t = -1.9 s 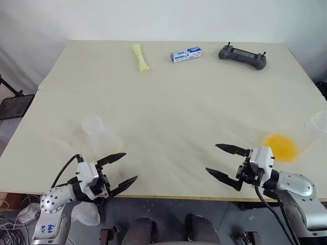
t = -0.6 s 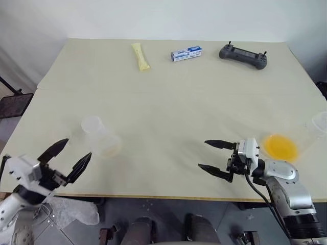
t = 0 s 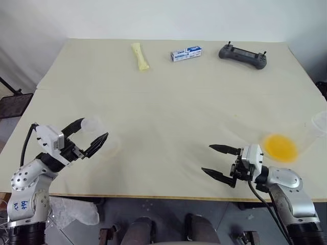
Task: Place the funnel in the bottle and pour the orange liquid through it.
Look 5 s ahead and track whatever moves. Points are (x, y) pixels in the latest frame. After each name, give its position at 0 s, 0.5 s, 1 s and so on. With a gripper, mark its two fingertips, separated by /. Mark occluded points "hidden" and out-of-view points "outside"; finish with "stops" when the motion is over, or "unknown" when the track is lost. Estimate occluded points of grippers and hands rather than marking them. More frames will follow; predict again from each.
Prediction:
small frosted plastic flask: (102, 137) (107, 128) (165, 117) (180, 125) (183, 126) stops
left gripper: (86, 117)/(108, 133) (103, 110)/(113, 121) (168, 102)/(172, 117) (188, 108)/(191, 123) (183, 108)/(188, 125) (173, 106)/(178, 126) (107, 121)/(123, 135) (52, 137)/(76, 144) (53, 137)/(70, 140) (54, 137)/(65, 135) (55, 135)/(59, 133)
right gripper: (209, 145)/(201, 168) (213, 146)/(204, 168) (228, 138)/(217, 162) (231, 139)/(218, 162) (231, 138)/(218, 161) (231, 136)/(218, 160) (226, 134)/(215, 158) (221, 133)/(213, 157) (221, 134)/(213, 159) (222, 136)/(214, 160) (222, 137)/(214, 161)

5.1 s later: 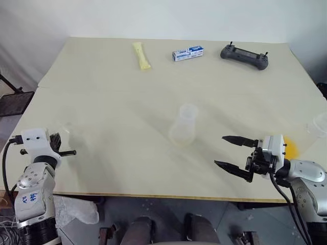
clear funnel: (61, 134) (103, 95) (146, 89) (157, 89) (168, 89) (172, 95) (176, 99) (181, 104) (187, 105) stops
left gripper: (55, 135)/(58, 133) (103, 94)/(105, 96) (143, 87)/(145, 89) (154, 88)/(156, 90) (166, 89)/(167, 91) (170, 94)/(171, 96) (174, 98)/(175, 100) (179, 103)/(180, 105) (183, 95)/(186, 103) (175, 95)/(179, 107) (165, 105)/(168, 125)
right gripper: (222, 137)/(214, 161) (228, 133)/(219, 158) (231, 129)/(224, 159) (231, 125)/(222, 154) (230, 121)/(219, 150) (231, 122)/(219, 150) (232, 123)/(218, 150) (233, 125)/(218, 150) (233, 127)/(218, 152) (252, 133)/(231, 152) (282, 140)/(254, 151)

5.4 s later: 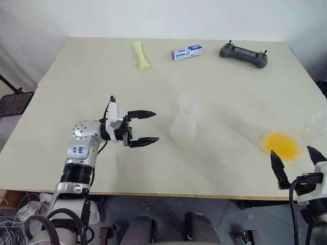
large clear conical flask: (295, 138) (295, 138) (295, 138) (292, 136) (273, 109) (250, 94) (235, 78) (229, 71) (223, 65) (225, 62) (226, 60)
left gripper: (156, 114)/(159, 138) (156, 118)/(159, 142) (155, 120)/(159, 144) (155, 118)/(159, 143) (155, 113)/(158, 138) (155, 111)/(159, 134) (154, 104)/(157, 128) (154, 104)/(158, 127) stops
right gripper: (307, 146)/(272, 150) (326, 135)/(298, 137) (326, 112)/(302, 113) (326, 111)/(300, 114) (298, 81)/(268, 88) (250, 66)/(231, 85) (213, 61)/(209, 85) (200, 65)/(199, 87) (188, 69)/(190, 89) (188, 69)/(191, 89) (190, 71)/(193, 91)

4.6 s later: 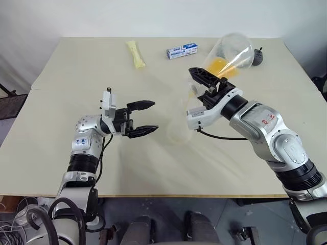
large clear conical flask: (225, 61) (226, 60) (224, 62) (225, 58) (226, 54) (225, 53) (226, 52) (225, 51) (224, 57) (236, 77) (245, 98)
right gripper: (189, 69)/(192, 89) (190, 71)/(194, 91) (188, 76)/(193, 94) (188, 73)/(194, 91) (189, 71)/(195, 88) (188, 70)/(195, 87) (190, 69)/(196, 86) (188, 71)/(195, 87) (190, 69)/(193, 88) (240, 55)/(222, 68) (266, 68)/(239, 75)

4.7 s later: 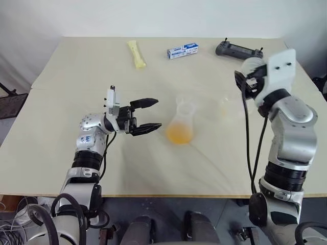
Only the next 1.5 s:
large clear conical flask: (242, 92) (247, 102) (252, 111) (254, 113)
left gripper: (159, 101)/(162, 124) (158, 100)/(161, 123) (155, 101)/(159, 122) (141, 109)/(146, 129)
right gripper: (261, 62)/(235, 71) (269, 71)/(242, 78) (271, 80)/(245, 87) (242, 117)/(228, 142)

